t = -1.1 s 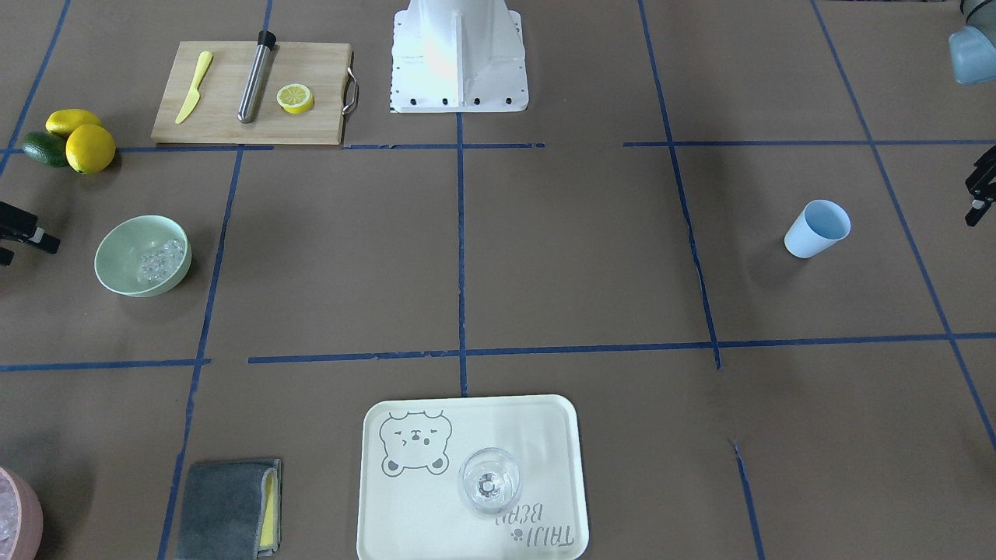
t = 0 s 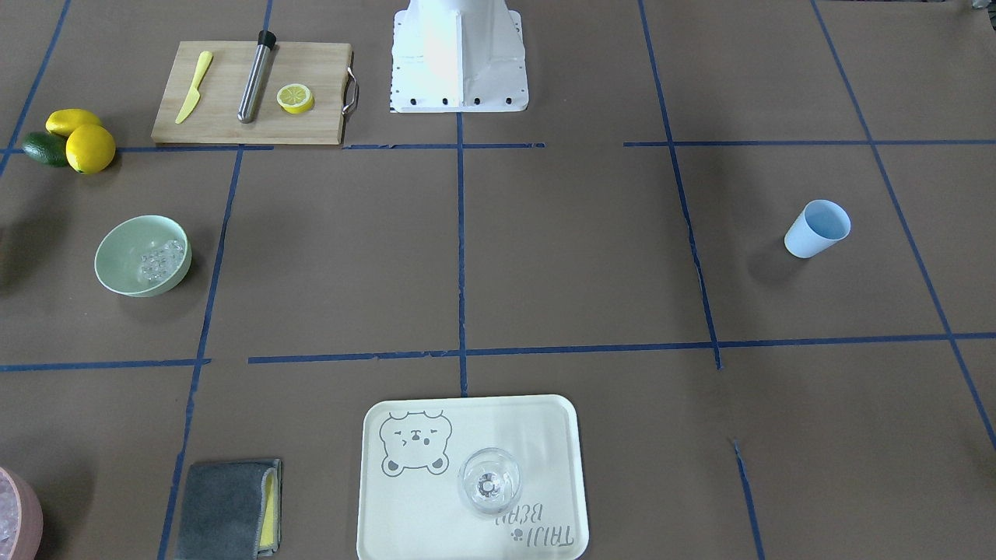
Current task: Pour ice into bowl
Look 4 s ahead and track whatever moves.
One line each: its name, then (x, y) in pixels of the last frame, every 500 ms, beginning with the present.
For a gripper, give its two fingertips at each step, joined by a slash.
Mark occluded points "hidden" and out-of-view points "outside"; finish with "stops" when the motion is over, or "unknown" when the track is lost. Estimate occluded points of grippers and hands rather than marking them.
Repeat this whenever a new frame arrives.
robot's left gripper: outside outside outside outside/(970, 156) outside/(982, 157) outside outside stops

